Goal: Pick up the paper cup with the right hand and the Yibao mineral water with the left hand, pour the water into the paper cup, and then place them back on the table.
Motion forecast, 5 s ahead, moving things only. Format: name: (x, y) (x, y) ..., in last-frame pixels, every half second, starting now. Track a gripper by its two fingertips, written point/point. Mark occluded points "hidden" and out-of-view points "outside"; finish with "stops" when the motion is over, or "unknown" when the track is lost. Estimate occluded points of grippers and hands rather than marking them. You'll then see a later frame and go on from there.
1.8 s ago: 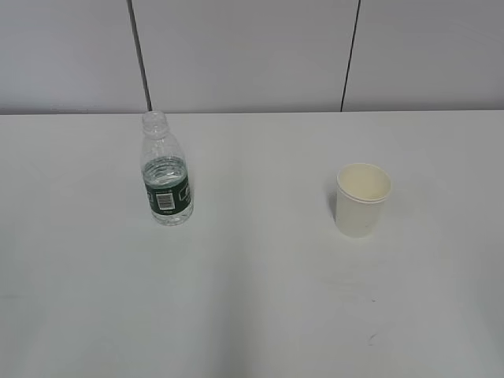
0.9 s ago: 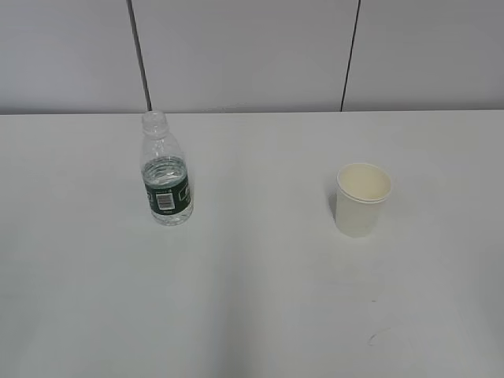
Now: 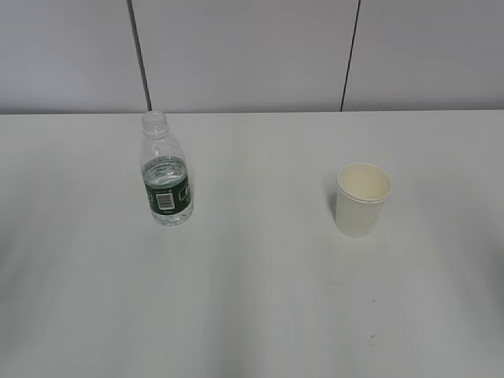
robot's left gripper: outside outside outside (26, 138)/(45, 142) (45, 152)/(62, 157) (45, 152)/(62, 157) (45, 152)/(62, 157) (45, 158)/(63, 163) stops
robot's right gripper: outside outside outside (462, 146)/outside (420, 185)/(458, 176) (403, 229)/(437, 222) (391, 239)/(424, 230) (373, 232)/(414, 221) (356, 225)/(394, 215) (344, 214)/(380, 205) (339, 212)/(373, 203)

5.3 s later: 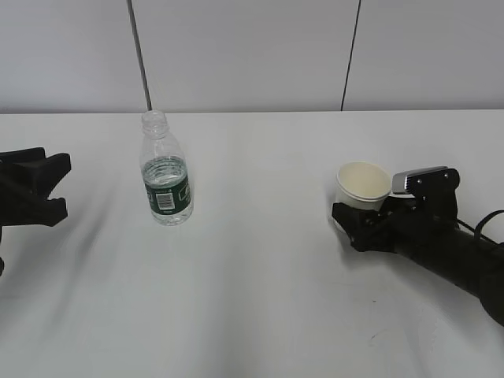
clear water bottle with green label: (165, 172) (165, 172) (165, 172) (165, 172) (165, 172) (165, 172) (165, 171) (165, 168) (164, 165) (163, 162) (158, 160)
white paper cup: (361, 198) (360, 198) (360, 198) (360, 198) (360, 198) (360, 198) (356, 201) (344, 211) (332, 222) (317, 228) (298, 226)
robot's left gripper: (45, 158)/(63, 163) (46, 162)/(63, 165) (69, 177)/(101, 187) (103, 192)/(136, 205) (133, 180)/(162, 195) (158, 163)/(186, 177) (163, 167)/(187, 178) (166, 168)/(183, 176) (173, 171)/(189, 181) (168, 158)/(184, 172) (165, 161)/(181, 175)
robot's right gripper: (340, 211)/(372, 203) (343, 210)/(369, 203) (343, 210)/(369, 203) (342, 210)/(369, 203) (342, 210)/(369, 203) (342, 210)/(369, 203) (342, 210)/(368, 203) (338, 213)/(364, 205) (315, 235)/(336, 221) (305, 248)/(324, 232) (292, 241)/(307, 224)

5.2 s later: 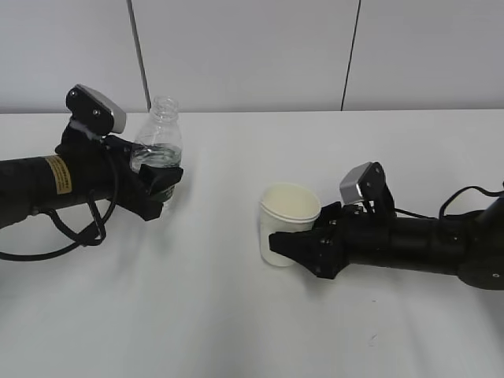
clear water bottle with green label: (156, 159) (140, 155) (124, 145) (130, 155) stops
white paper cup: (288, 224) (254, 224) (229, 221) (226, 223) (225, 223) stops
robot's left gripper: (161, 159)/(177, 174) (145, 153)/(161, 170) (122, 140)/(138, 160) (127, 148)/(140, 171) (125, 151)/(138, 174) (129, 155)/(141, 179) (134, 148)/(143, 174) (130, 150)/(136, 178) (129, 149)/(133, 177) stops
robot's right gripper: (274, 241)/(289, 223) (238, 243)/(253, 223) (222, 237)/(237, 217) (219, 238)/(234, 219) (218, 238)/(234, 218) (217, 240)/(232, 220) stops

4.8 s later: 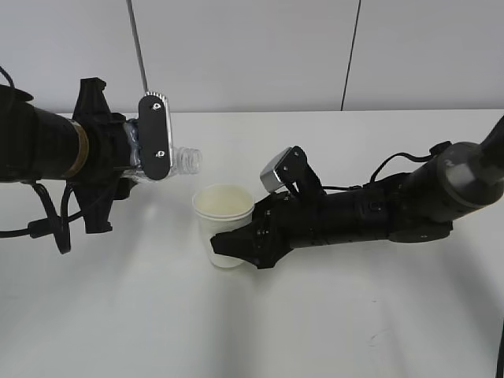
robot's left gripper: (130, 146)/(132, 175) (133, 145)/(133, 173) (133, 143)/(132, 172) (133, 142)/(132, 170) (132, 139)/(130, 168) stops

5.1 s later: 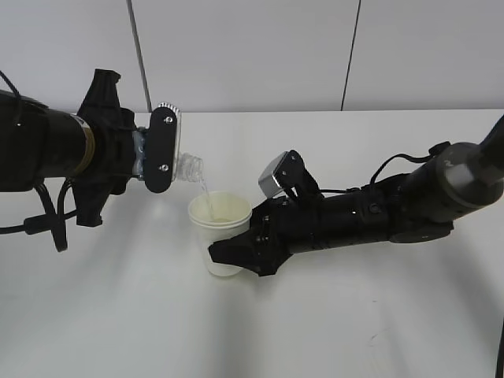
clear water bottle with green label: (137, 151) (137, 151) (141, 156) (145, 162) (146, 158) (140, 141) (143, 148) stops
white paper cup: (221, 233) (221, 233) (222, 229) (225, 220) (235, 210) (249, 197) (280, 180) (297, 164) (311, 151) (325, 145) (330, 146)
robot's left gripper: (132, 136)/(129, 164) (132, 137)/(130, 165) (141, 147)/(148, 174) (144, 156)/(158, 179) (146, 154)/(163, 174) (138, 138)/(157, 154) (145, 147)/(163, 158) (149, 152)/(166, 161) (150, 144)/(167, 150) (150, 149)/(168, 155) (151, 149)/(168, 155)
robot's right gripper: (215, 250)/(229, 229) (216, 251)/(229, 229) (215, 249)/(229, 227) (215, 235)/(231, 216) (222, 225)/(241, 210) (239, 206)/(259, 196) (273, 187)/(293, 180) (284, 175)/(305, 166) (296, 160)/(319, 152) (310, 156)/(335, 150) (315, 152)/(341, 148)

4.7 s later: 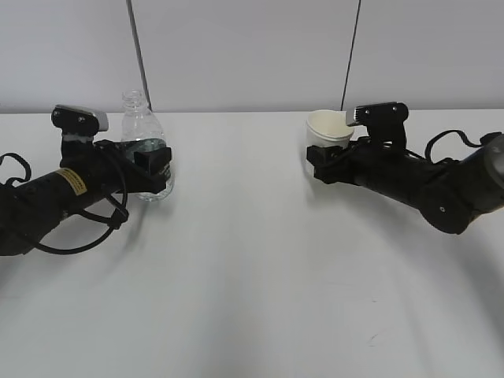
white paper cup: (328, 145) (331, 147) (330, 152) (329, 155) stops
robot's left gripper: (151, 149)/(168, 155) (151, 149)/(168, 155) (151, 149)/(168, 155) (151, 149)/(168, 155) (149, 149)/(170, 156) (149, 149)/(170, 156) (149, 149)/(170, 156) (149, 149)/(170, 156) (146, 152)/(172, 160) (139, 145)/(170, 155) (130, 112)/(163, 122)
robot's right gripper: (313, 154)/(338, 149) (315, 154)/(341, 150) (314, 164)/(339, 160) (314, 164)/(339, 160) (313, 164)/(339, 160) (309, 166)/(342, 161) (312, 171)/(344, 166) (317, 180)/(347, 175) (330, 175)/(362, 169) (342, 148)/(378, 142) (347, 127)/(384, 119)

